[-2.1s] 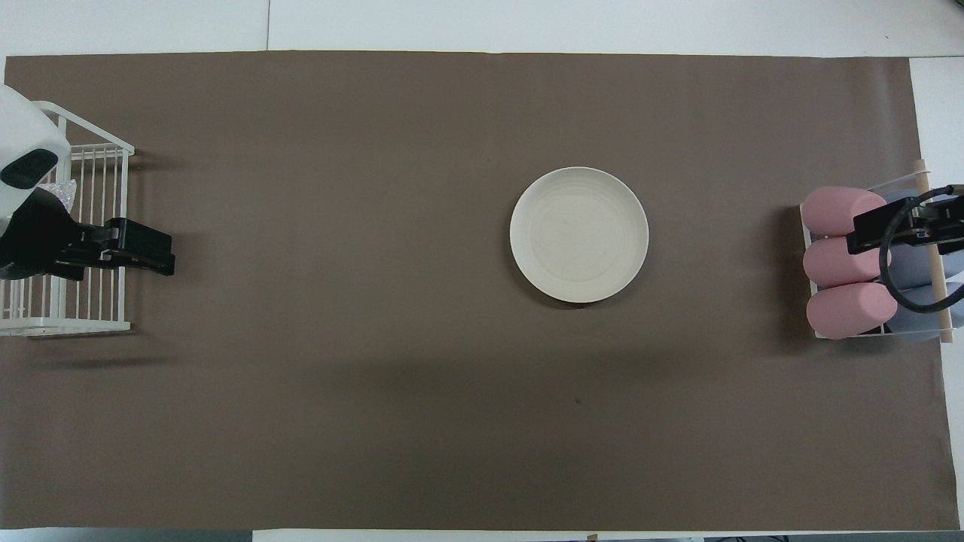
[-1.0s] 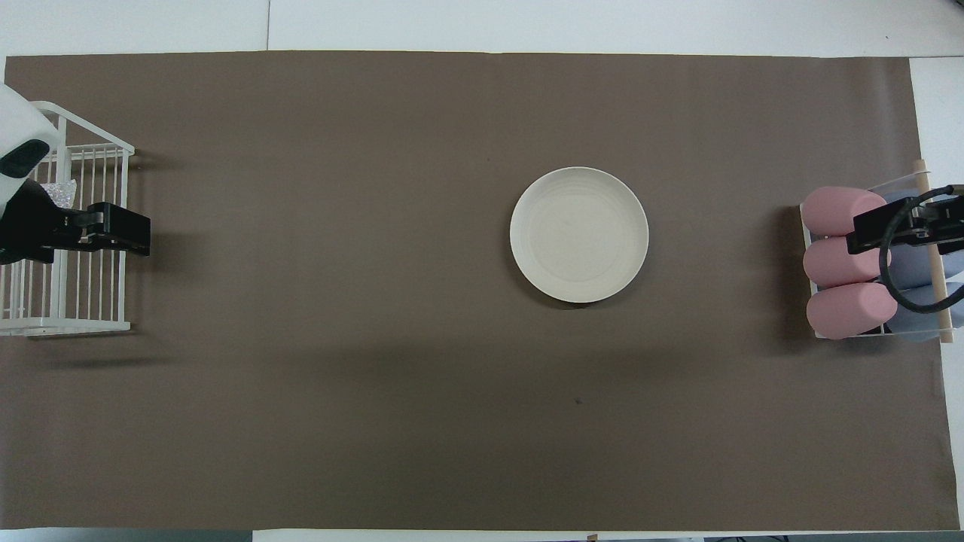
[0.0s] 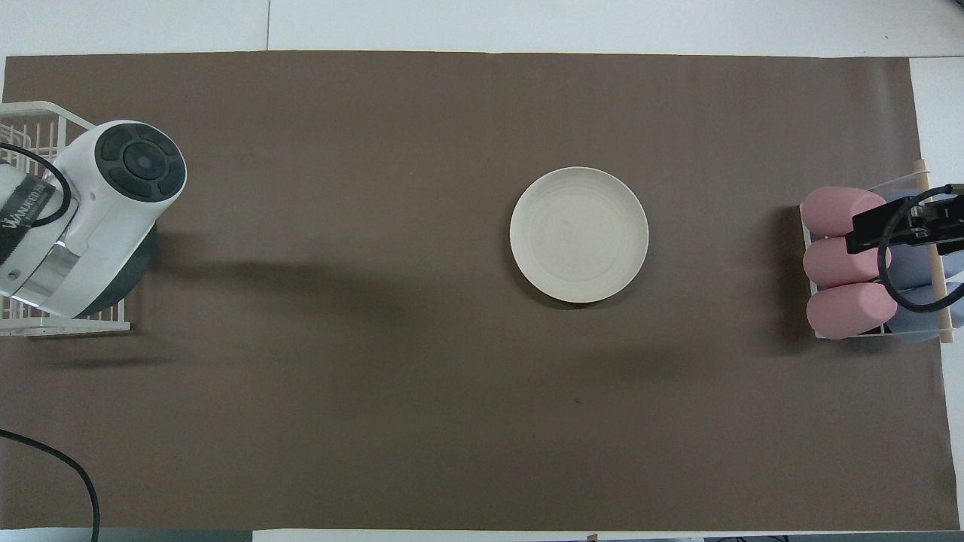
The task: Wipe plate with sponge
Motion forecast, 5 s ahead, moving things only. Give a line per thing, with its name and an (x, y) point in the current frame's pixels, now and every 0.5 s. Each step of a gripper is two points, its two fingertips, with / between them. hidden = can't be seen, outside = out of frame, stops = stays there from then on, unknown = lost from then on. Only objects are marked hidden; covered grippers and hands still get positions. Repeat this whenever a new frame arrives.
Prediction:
silver mesh sponge: hidden hidden hidden hidden hidden (191, 230) (248, 232) (360, 295) (432, 330) (486, 352) (483, 349)
robot's left gripper: (98, 217)/(13, 201) (78, 219)/outside (59, 213)/(20, 205) (45, 202)/(41, 202) (93, 192)/(89, 192) (195, 212)/(192, 213) (284, 234)/(282, 237) (367, 308)/(366, 309) (438, 340)/(438, 340) (460, 344)/(459, 345) (459, 343)/(459, 343)
robot's right gripper: (939, 243)/(854, 243) (918, 244)/(832, 243) (918, 244)/(832, 243) (919, 244)/(832, 243) (919, 244)/(833, 243) (915, 254)/(828, 239) (848, 280)/(772, 231) (752, 324)/(709, 242) (664, 374)/(634, 284) (547, 392)/(542, 303) (497, 381)/(502, 298)

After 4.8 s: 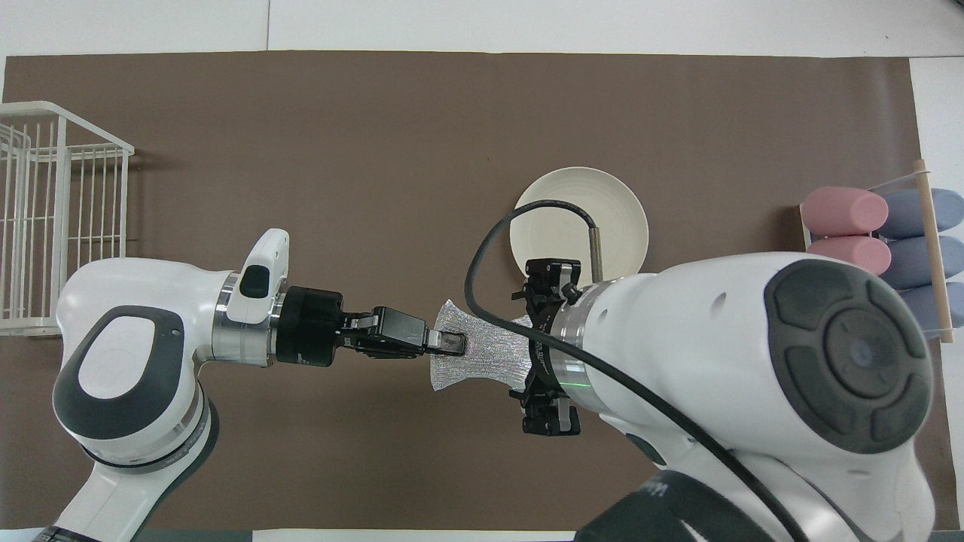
silver mesh sponge: (484, 349) (483, 348) (480, 348) (480, 348) (490, 332) (518, 282) (538, 264) (585, 250) (578, 247) (555, 253) (568, 247)
robot's left gripper: (459, 343)/(459, 343) (459, 342)/(458, 343) (457, 341)/(457, 342) (458, 342)/(457, 343) (451, 340)/(441, 349) (385, 332)/(360, 341) (314, 328)/(275, 330) (269, 329)/(219, 326) (265, 325)/(214, 323) (268, 318)/(216, 319) (268, 317)/(215, 318)
robot's right gripper: (511, 381)/(515, 296) (499, 391)/(503, 310) (493, 376)/(495, 331) (492, 354)/(492, 346) (493, 354)/(493, 346) (533, 273)/(531, 267) (548, 261)/(547, 256) (597, 245)/(595, 241) (584, 244)/(583, 239) (570, 243)/(568, 238) (599, 232)/(597, 228)

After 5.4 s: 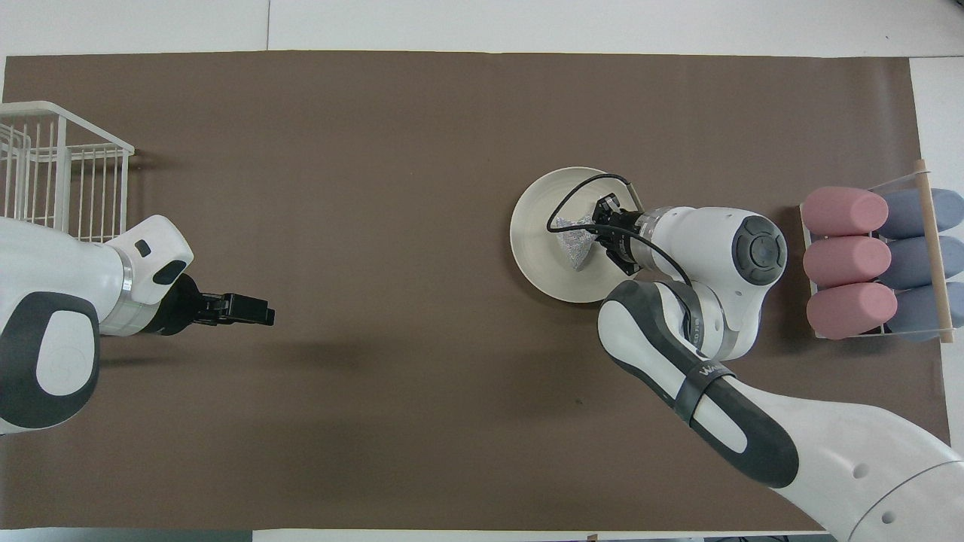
silver mesh sponge: (583, 239) (548, 245) (502, 246) (460, 264) (439, 301) (440, 303) (440, 303) (440, 303) (437, 302) (418, 299) (339, 287)
robot's left gripper: (267, 315)/(215, 317) (266, 313)/(214, 314) (284, 301)/(235, 312) (339, 274)/(309, 304) (359, 266)/(346, 306) (409, 288)/(394, 321) (423, 294)/(411, 316) (430, 303)/(429, 305) (422, 298)/(421, 300) (389, 295)/(387, 297) (329, 268)/(326, 270)
robot's right gripper: (577, 241)/(575, 236) (557, 243)/(556, 239) (526, 231)/(525, 225) (468, 269)/(467, 262) (460, 306)/(460, 299) (462, 308)/(462, 300) (462, 308)/(462, 300) (462, 308)/(462, 300) (504, 330)/(488, 279) (664, 304)/(602, 246) (812, 256)/(734, 222)

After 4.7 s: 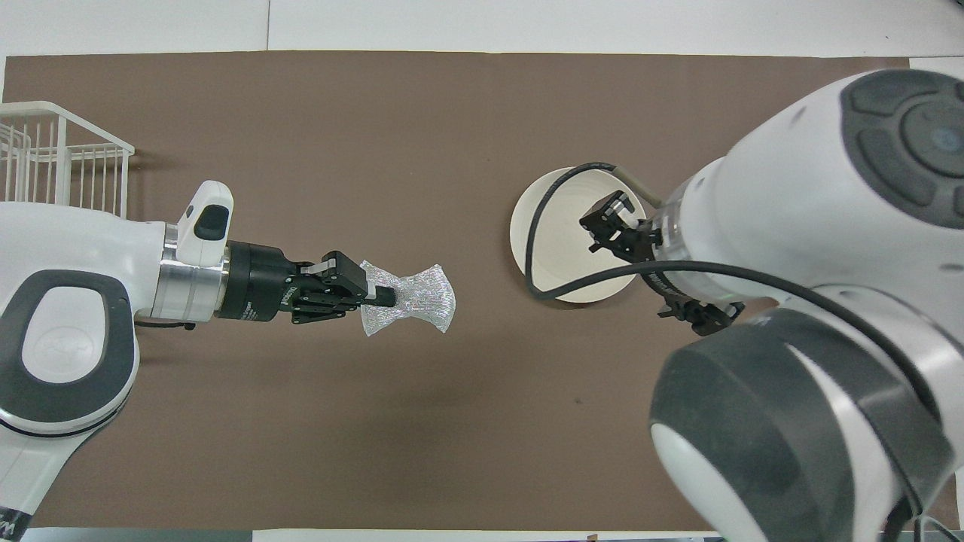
silver mesh sponge: (408, 298) (286, 278) (156, 263) (118, 257) hidden hidden hidden hidden hidden (47, 209) hidden
robot's left gripper: (368, 280)/(365, 282) (286, 268)/(282, 269) (158, 255)/(153, 256) (45, 219)/(39, 218) outside (24, 206)/(19, 205) (31, 211)/(26, 210) (53, 211)/(7, 203) (82, 211)/(5, 200) (113, 193)/(27, 202) (143, 210)/(62, 228)
robot's right gripper: (737, 280)/(666, 233) (854, 243)/(773, 221) (922, 229)/(841, 226) (933, 221)/(850, 230) (956, 223)/(873, 230) stops

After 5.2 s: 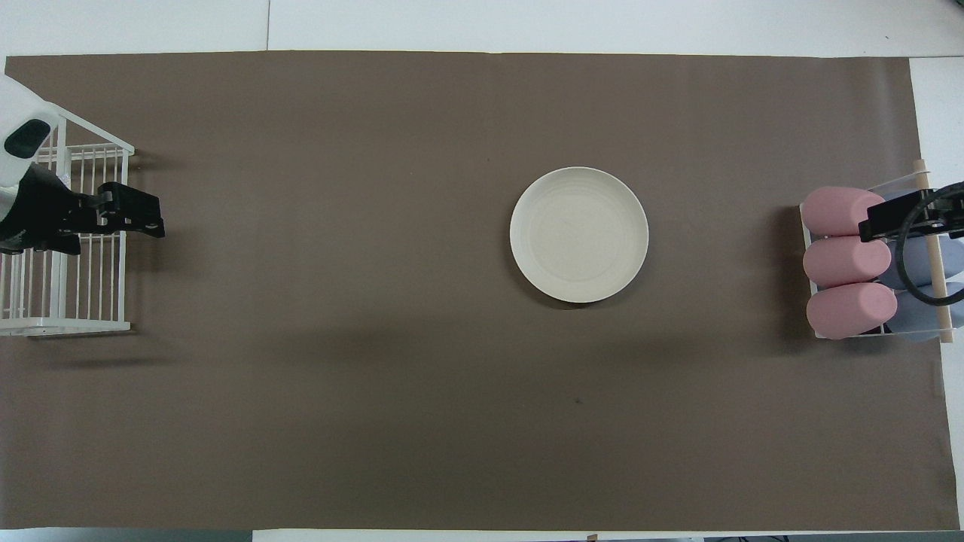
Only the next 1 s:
robot's left gripper: (154, 226)/(74, 242) (167, 256)/(86, 269) (157, 253)/(74, 266)

